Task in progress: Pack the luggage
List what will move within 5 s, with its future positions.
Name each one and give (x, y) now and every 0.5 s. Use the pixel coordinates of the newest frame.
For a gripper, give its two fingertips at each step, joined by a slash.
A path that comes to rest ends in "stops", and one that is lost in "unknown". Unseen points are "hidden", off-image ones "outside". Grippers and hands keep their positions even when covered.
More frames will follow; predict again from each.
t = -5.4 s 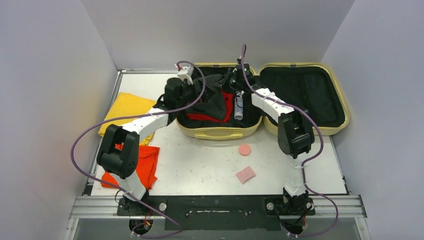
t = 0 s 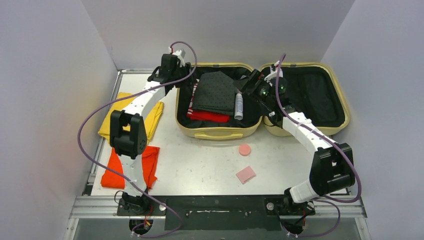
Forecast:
robot's left gripper: (190, 82)/(197, 81) (203, 105)/(204, 105) (195, 105)/(196, 105) (196, 95)/(201, 94) (199, 88)/(204, 87) (187, 92)/(193, 90) (160, 109)/(172, 106) (135, 129)/(153, 120) (140, 135)/(158, 125) (140, 137)/(157, 127) (143, 140)/(160, 131)
robot's right gripper: (234, 82)/(246, 89) (229, 84)/(242, 90) (225, 76)/(232, 81) (229, 89)/(236, 93) (217, 92)/(220, 93) (222, 99)/(225, 100) (222, 75)/(225, 77) (217, 72)/(224, 77) (203, 75)/(214, 77) (196, 98)/(204, 97) (200, 107)/(205, 105)

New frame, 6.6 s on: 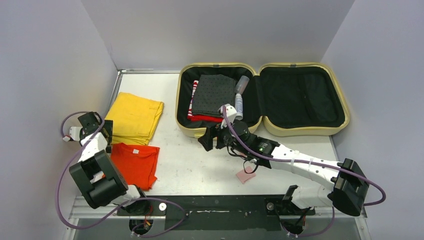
folded yellow cloth: (133, 118) (133, 118) (146, 111) (154, 107) (154, 108) (154, 108) (144, 107) (143, 94) (187, 84) (231, 73) (234, 77)
robot's left gripper: (110, 146)/(111, 128) (112, 144)/(117, 129) (127, 124)/(127, 124) (134, 122)/(143, 108) (141, 130)/(150, 115) (145, 121)/(146, 120) (124, 106)/(125, 105) (124, 74)/(125, 72) (179, 51)/(180, 50) (232, 60)/(233, 60) (231, 65)/(231, 65)
robot's right gripper: (199, 140)/(212, 134) (201, 140)/(214, 134) (203, 138)/(216, 132) (203, 139)/(216, 133) (203, 139)/(216, 133) (206, 135)/(220, 130) (213, 129)/(227, 124) (216, 128)/(230, 123) (223, 127)/(237, 122) (231, 131)/(245, 124) (238, 132)/(252, 125)

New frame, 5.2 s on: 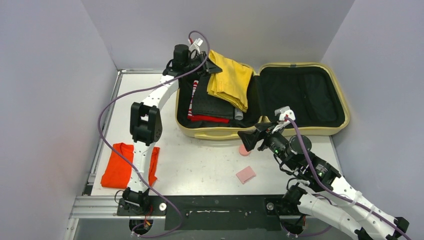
folded yellow cloth: (230, 80) (226, 84) (223, 87) (219, 89) (217, 92) stops
robot's left gripper: (222, 69)/(222, 68) (214, 76)/(215, 76) (209, 82)/(209, 82) (201, 87)/(203, 86) (188, 70)/(197, 66) (213, 103)/(213, 103) (204, 102)/(207, 101) (170, 93)/(187, 91) (142, 119)/(163, 115) (116, 131)/(135, 119) (100, 140)/(115, 124)
robot's right gripper: (239, 132)/(254, 126) (236, 133)/(251, 126) (234, 133)/(249, 127) (232, 132)/(248, 126) (231, 132)/(246, 126) (227, 130)/(243, 125) (227, 120)/(243, 117) (228, 101)/(236, 104) (218, 107)/(229, 109) (157, 145)/(170, 135) (150, 155)/(164, 148)

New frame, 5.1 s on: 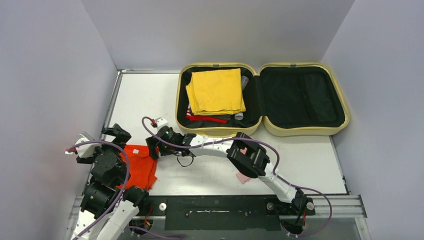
folded orange shirt: (131, 166) (134, 166) (150, 166) (177, 168) (184, 170) (184, 170) (184, 170) (183, 173) (182, 174) (180, 176) (181, 172)
robot's left gripper: (101, 140)/(116, 124) (102, 140)/(117, 123) (103, 139)/(119, 123) (116, 133)/(134, 120) (132, 129)/(151, 121) (141, 129)/(161, 123) stops
robot's right gripper: (149, 155)/(162, 148) (151, 156)/(156, 153) (172, 159)/(172, 159) (204, 172)/(217, 165) (196, 151)/(211, 145) (202, 159)/(218, 155) (200, 162)/(215, 157) (198, 186)/(211, 179) (188, 159)/(204, 155) (183, 171)/(197, 165) (188, 172)/(188, 171)

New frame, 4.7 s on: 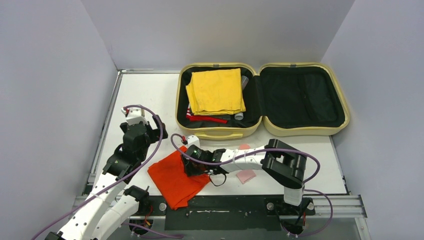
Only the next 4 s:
folded orange shirt: (178, 178) (184, 168) (189, 157) (194, 142) (205, 122) (215, 102) (223, 89) stops
robot's left gripper: (144, 129)/(163, 124) (143, 129)/(163, 124) (129, 129)/(148, 120) (127, 129)/(146, 120) (127, 129)/(147, 120) (129, 129)/(148, 120) (132, 129)/(151, 121) stops
robot's right gripper: (186, 172)/(191, 169) (190, 174)/(191, 173) (191, 160)/(192, 160) (194, 131)/(195, 131) (225, 75)/(226, 75) (218, 66)/(219, 66) (229, 90)/(230, 90) (234, 88)/(245, 92) (204, 77)/(219, 77)

